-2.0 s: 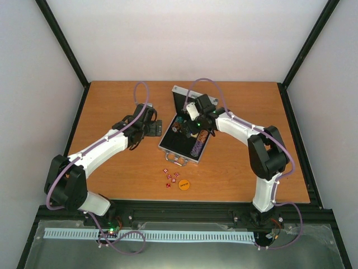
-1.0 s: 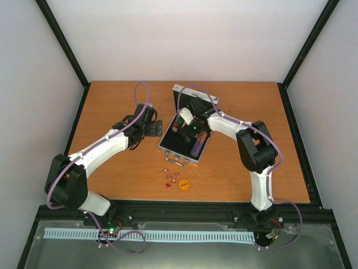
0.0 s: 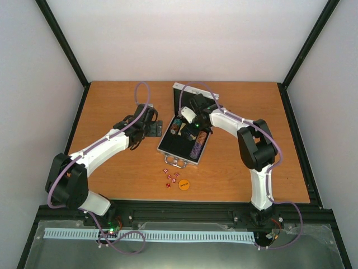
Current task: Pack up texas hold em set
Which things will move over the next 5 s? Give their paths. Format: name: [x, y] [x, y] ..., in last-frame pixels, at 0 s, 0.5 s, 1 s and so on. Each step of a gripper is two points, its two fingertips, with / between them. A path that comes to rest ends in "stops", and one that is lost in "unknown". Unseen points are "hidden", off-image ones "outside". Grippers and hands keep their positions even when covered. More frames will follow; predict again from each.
robot's left gripper: [139, 124]/[159, 126] [139, 124]/[159, 126] [139, 124]/[159, 125] [142, 121]/[162, 123] [155, 114]/[174, 116] [157, 114]/[175, 116] [156, 114]/[175, 116] [156, 113]/[174, 115] [152, 114]/[171, 116] [151, 115]/[170, 118] [150, 116]/[169, 119]
robot's right gripper: [182, 137]/[193, 125] [181, 137]/[193, 124] [180, 130]/[194, 119] [182, 132]/[198, 122] [186, 141]/[203, 133] [194, 132]/[214, 133] [187, 131]/[206, 134] [173, 128]/[192, 126] [171, 133]/[188, 126] [173, 133]/[189, 123] [174, 138]/[187, 127]

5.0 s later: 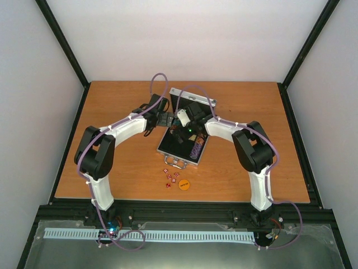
robot's left gripper: [150, 116]/[169, 119] [152, 115]/[171, 118] [153, 112]/[172, 114] [151, 110]/[170, 113] [150, 111]/[170, 113] [149, 109]/[169, 112] [149, 109]/[168, 112] [148, 110]/[168, 113] [148, 112]/[167, 115] [147, 112]/[167, 115] [145, 109]/[165, 112]
robot's right gripper: [174, 138]/[187, 127] [178, 140]/[191, 129] [177, 151]/[191, 139] [180, 179]/[194, 164] [180, 192]/[193, 177] [179, 191]/[190, 178] [179, 191]/[190, 180] [178, 190]/[188, 180] [179, 188]/[187, 181] [180, 187]/[188, 180] [182, 172]/[190, 165]

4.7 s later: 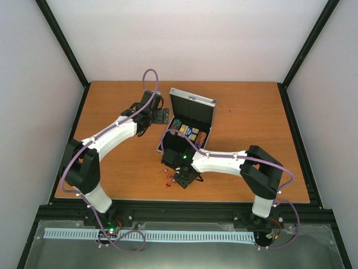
robot's right gripper: [183, 182]/[190, 175] [183, 156]/[191, 150] [178, 148]/[186, 142] [176, 148]/[183, 143] [174, 149]/[184, 142] [173, 149]/[185, 140] [169, 148]/[182, 140] [169, 149]/[181, 141] [169, 150]/[181, 142] [168, 146]/[183, 135] [174, 177]/[184, 167]

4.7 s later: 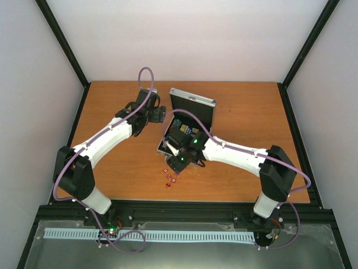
red die: [177, 174] hidden hidden hidden hidden hidden hidden hidden hidden hidden [178, 138]
robot's right gripper: [172, 167]/[183, 156] [173, 176]/[180, 170] [173, 175]/[177, 171] [175, 174]/[176, 173] [177, 155]/[179, 154] [185, 140]/[187, 139] [177, 136]/[179, 136] [176, 137]/[178, 136] [172, 138]/[179, 134] [171, 140]/[181, 135] [169, 186]/[177, 178]

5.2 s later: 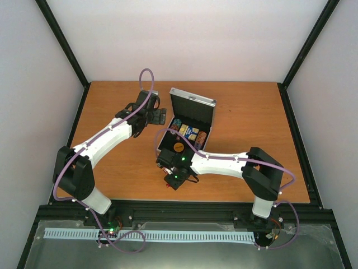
robot's right gripper: [170, 185]/[178, 177] [172, 183]/[178, 176] [173, 179]/[175, 177] [182, 163]/[184, 161] [182, 141]/[185, 140] [180, 139]/[182, 137] [177, 137]/[181, 135] [179, 136]/[185, 133] [180, 137]/[190, 131] [169, 152]/[180, 144] [166, 187]/[174, 178]

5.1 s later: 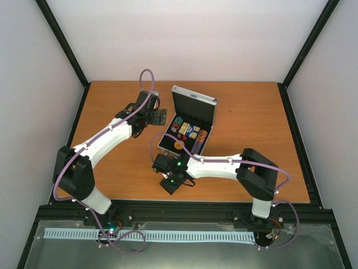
robot's right gripper: [166, 189]/[174, 181] [164, 189]/[170, 184] [168, 185]/[170, 183] [183, 146]/[185, 145] [187, 138]/[189, 137] [187, 139]/[189, 138] [183, 141]/[191, 137] [170, 147]/[179, 140] [163, 175]/[171, 167] [161, 175]/[168, 169] [164, 171]/[166, 169]

